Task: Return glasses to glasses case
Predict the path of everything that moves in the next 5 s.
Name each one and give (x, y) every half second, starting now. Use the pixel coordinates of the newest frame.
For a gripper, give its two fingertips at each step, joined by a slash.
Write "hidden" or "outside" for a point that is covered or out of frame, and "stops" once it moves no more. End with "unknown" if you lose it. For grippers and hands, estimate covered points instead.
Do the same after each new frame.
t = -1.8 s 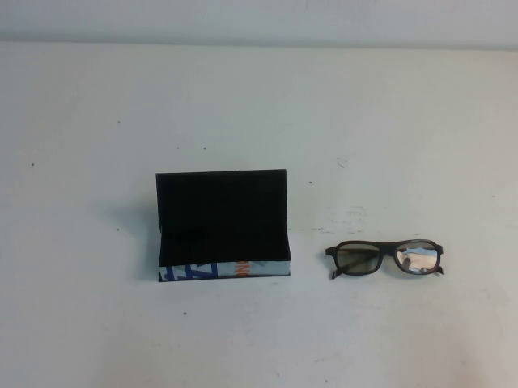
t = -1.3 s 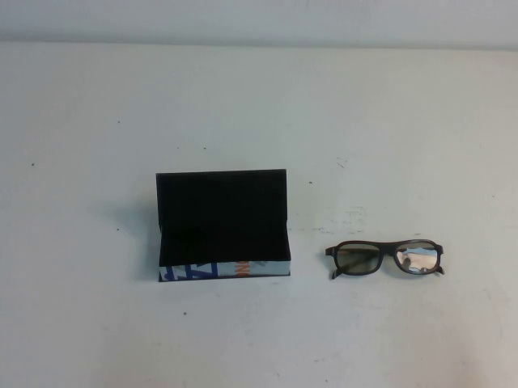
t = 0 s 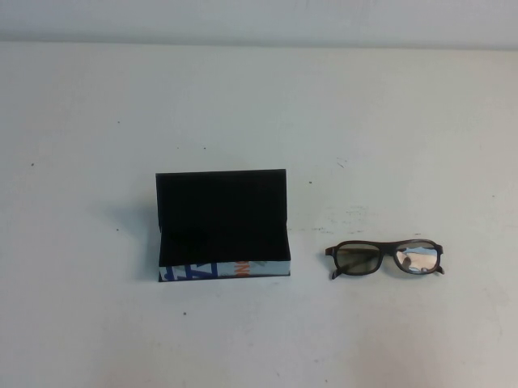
dark-framed glasses: (385, 258) (385, 258) (385, 258) (385, 258) (385, 258) (385, 258) (385, 257) (384, 255) (386, 254) (352, 238) (265, 223)
robot's right gripper: outside (506, 298)/(506, 298) (416, 278)/(416, 278) (392, 260)/(392, 245) (387, 257)/(379, 231) (393, 255)/(385, 230) (385, 259)/(379, 235) (384, 266)/(377, 242) (384, 260)/(382, 251) (382, 255)/(381, 250) (254, 224)/(253, 218)

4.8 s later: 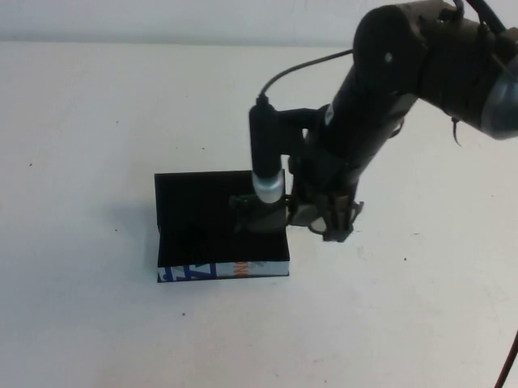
dark-framed glasses: (296, 215) (217, 236) (224, 245) stops
robot's left gripper: outside outside outside outside outside outside outside outside outside (24, 297)/(24, 297) (178, 308)/(178, 308)
robot's right gripper: (300, 218)/(299, 213) (219, 237)/(219, 232) (224, 248)/(224, 244) (225, 255)/(225, 250) (227, 259)/(225, 245) (229, 244)/(227, 228) (253, 196)/(254, 191) (265, 190)/(265, 190) (259, 183)/(260, 183) (265, 151)/(266, 150) (285, 147)/(286, 147)

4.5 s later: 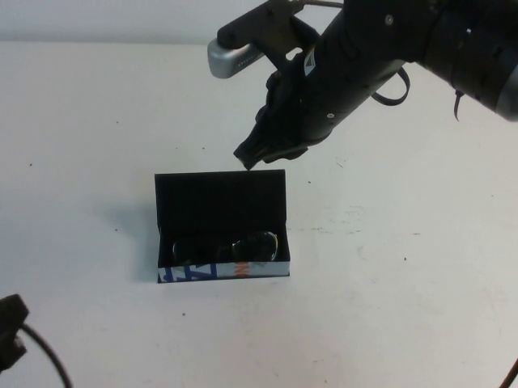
black glasses case with printed front: (223, 226) (223, 224) (223, 223) (223, 222) (223, 221) (223, 221) (222, 224) (222, 235) (221, 246) stops
robot's left gripper: (24, 297)/(24, 297) (178, 308)/(178, 308) (208, 292)/(208, 292) (214, 280)/(214, 280) (215, 280)/(215, 280) (215, 280)/(215, 280) (215, 280)/(215, 280) (215, 279)/(215, 279) (214, 279)/(214, 279) (190, 295)/(190, 295) (109, 198)/(109, 198)
robot's right gripper: (265, 151)/(266, 150) (285, 147)/(286, 147) (272, 124)/(273, 124) (249, 117)/(250, 116) (246, 159)/(246, 159) (232, 154)/(232, 154) (239, 159)/(240, 159) (237, 186)/(237, 186) (237, 230)/(237, 230) (259, 270)/(259, 270) (249, 250)/(249, 250)

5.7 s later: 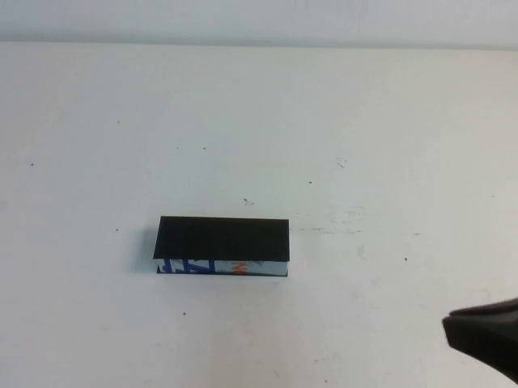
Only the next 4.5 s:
robot's right gripper: (447, 329)/(447, 329) (503, 341)/(503, 341) (504, 340)/(504, 340) outside outside outside outside stops

